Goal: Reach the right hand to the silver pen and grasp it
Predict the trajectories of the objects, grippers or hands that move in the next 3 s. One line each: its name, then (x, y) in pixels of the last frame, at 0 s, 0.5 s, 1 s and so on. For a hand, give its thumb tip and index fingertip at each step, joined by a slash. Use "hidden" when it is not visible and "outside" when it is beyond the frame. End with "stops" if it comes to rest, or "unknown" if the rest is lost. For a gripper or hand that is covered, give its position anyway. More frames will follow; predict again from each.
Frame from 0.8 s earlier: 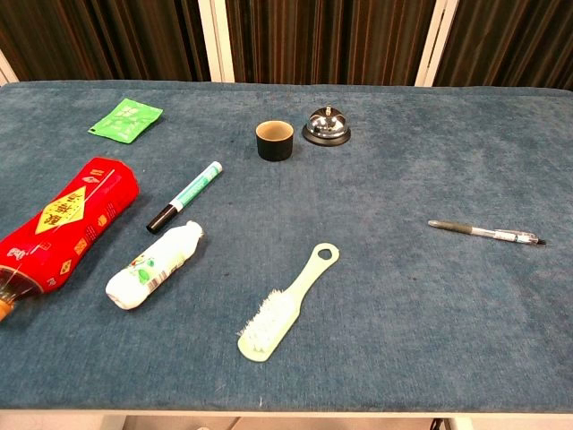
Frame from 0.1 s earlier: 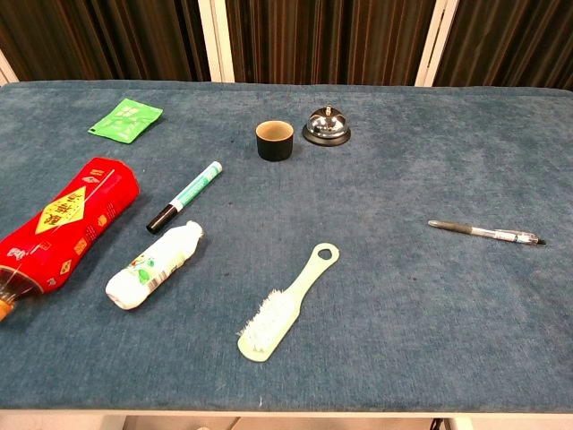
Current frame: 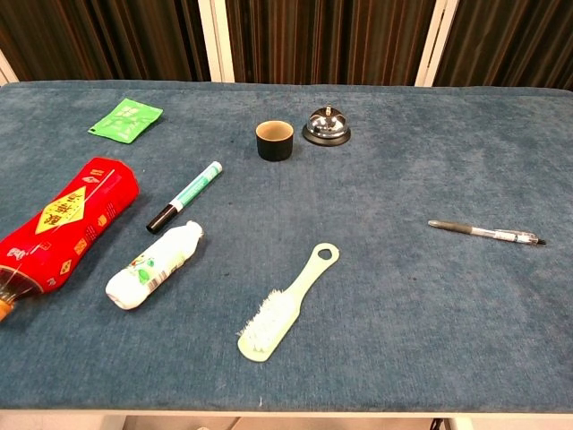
silver pen: (487, 233) (487, 233) (487, 233) (487, 233) (487, 232) (485, 222) (483, 208)
right robot hand: outside outside (509, 218)/(502, 189) (487, 233)/(485, 215) (476, 238)/(475, 225) (473, 227)/(475, 217) (471, 213)/(473, 202)

